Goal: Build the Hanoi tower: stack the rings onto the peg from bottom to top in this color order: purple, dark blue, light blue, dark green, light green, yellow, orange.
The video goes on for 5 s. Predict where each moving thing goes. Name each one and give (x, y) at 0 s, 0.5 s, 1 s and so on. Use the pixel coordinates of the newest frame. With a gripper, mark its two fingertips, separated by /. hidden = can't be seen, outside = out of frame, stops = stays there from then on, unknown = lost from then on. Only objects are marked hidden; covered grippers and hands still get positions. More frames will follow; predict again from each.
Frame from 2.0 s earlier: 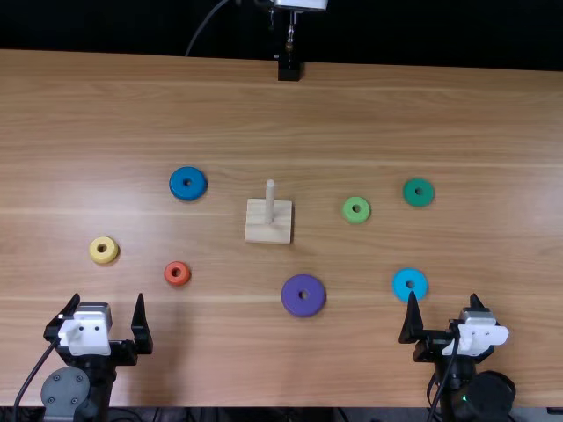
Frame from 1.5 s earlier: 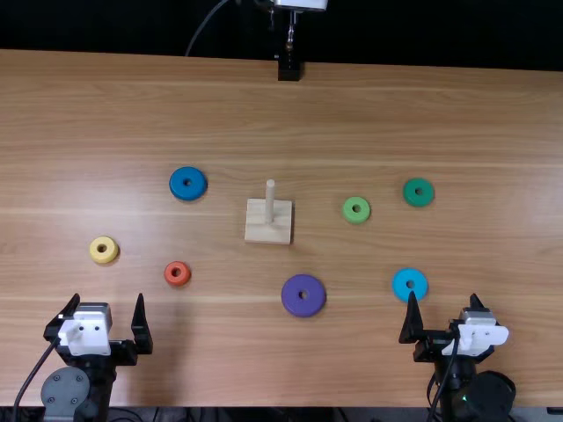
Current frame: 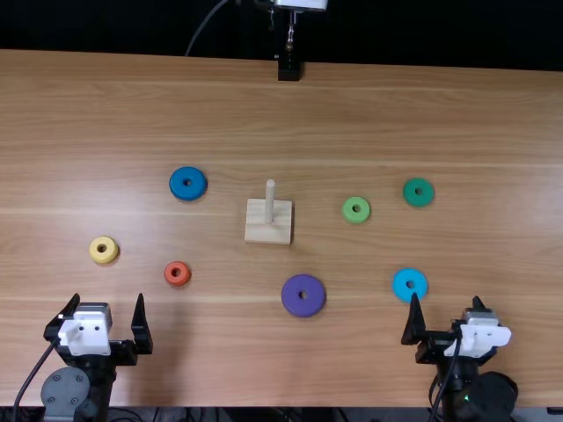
robot's right gripper: (414, 289)/(473, 290) (444, 252)/(515, 251) (339, 282)/(396, 252) (300, 282)/(353, 264) (291, 283)/(342, 266) (284, 302)/(333, 282) (272, 294)/(320, 275) (270, 302)/(317, 285) (270, 302)/(318, 286) (271, 304)/(319, 287) (276, 304)/(318, 289)

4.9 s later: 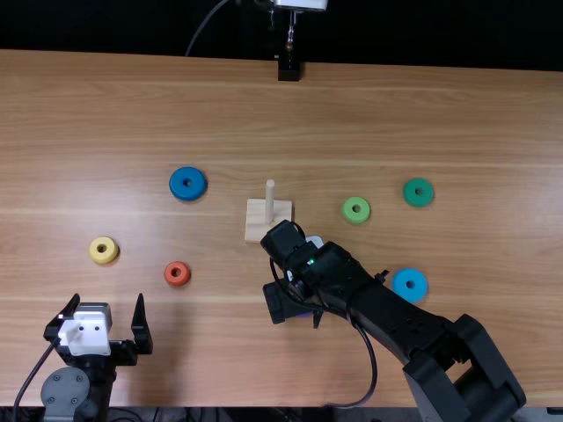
purple ring: (303, 295) hidden hidden hidden hidden (279, 171) (274, 171) (270, 174) hidden hidden hidden
robot's right gripper: (274, 305)/(320, 289) (276, 294)/(317, 280) (268, 252)/(316, 237) (242, 209)/(292, 194) (251, 187)/(302, 175) (250, 181)/(299, 168) (244, 176)/(293, 164) (243, 179)/(291, 167) (242, 180)/(289, 168) (235, 187)/(282, 174) (235, 189)/(282, 175)

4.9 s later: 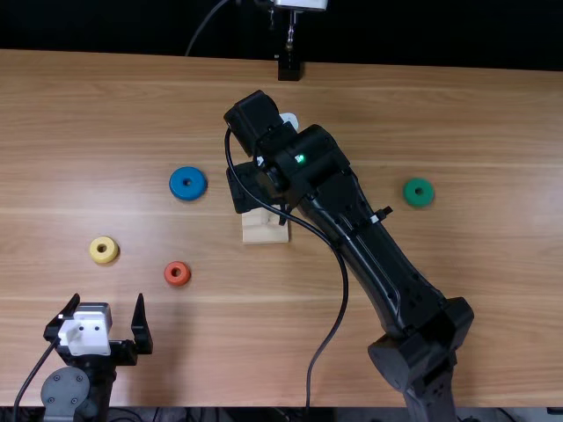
purple ring: hidden (265, 200) (265, 206) (265, 212) (266, 218) stops
robot's right gripper: (235, 188)/(282, 175) (233, 189)/(284, 175) (230, 188)/(285, 173) (235, 156)/(295, 139) (392, 181)/(459, 175) (427, 269)/(491, 268) (416, 287)/(475, 288) (412, 288)/(470, 289) stops

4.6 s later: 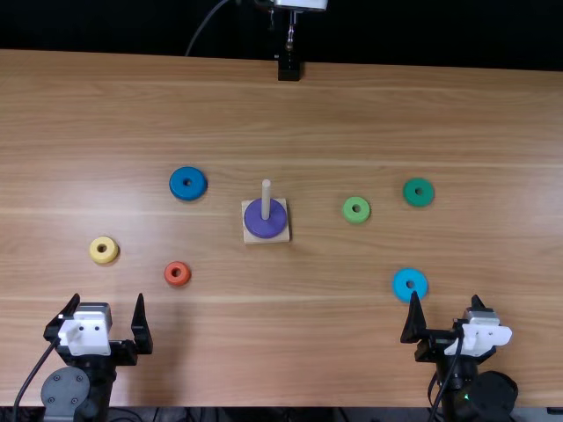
robot's left gripper: (81, 300)/(140, 299) (81, 300)/(140, 299) (78, 298)/(138, 298) (36, 226)/(112, 225) (89, 157)/(153, 161) (134, 159)/(186, 172) (160, 168)/(208, 184) (162, 175)/(208, 191) (167, 181)/(212, 197) (177, 186)/(209, 197) (158, 179)/(194, 192)

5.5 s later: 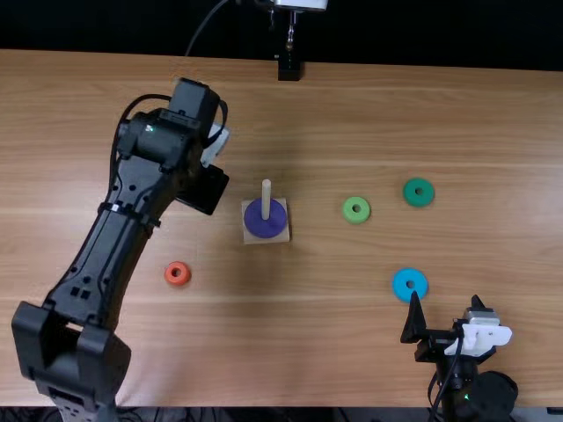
robot's left gripper: (166, 182)/(205, 199) (203, 171)/(244, 188) (230, 169)/(271, 188) (239, 176)/(279, 195) (241, 178)/(280, 197) (239, 180)/(279, 199) (244, 181)/(293, 203) (144, 84)/(214, 96) (65, 200)/(134, 199) (74, 287)/(136, 285) (85, 302)/(143, 300)

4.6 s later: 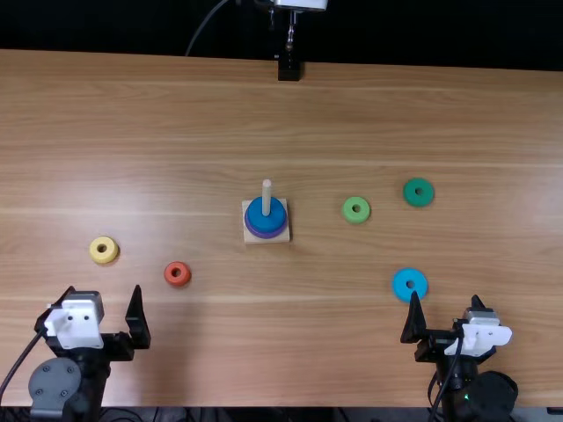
robot's left gripper: (75, 291)/(136, 289) (84, 301)/(142, 299) (84, 299)/(142, 298) (93, 300)/(150, 301) stops
robot's right gripper: (414, 289)/(471, 291) (414, 289)/(471, 291) (414, 289)/(471, 291) (414, 289)/(471, 291) (414, 289)/(472, 291) (414, 289)/(471, 291) (414, 289)/(472, 291) (444, 270)/(512, 271) (441, 217)/(508, 219) (394, 258)/(450, 258) (385, 267)/(437, 267)

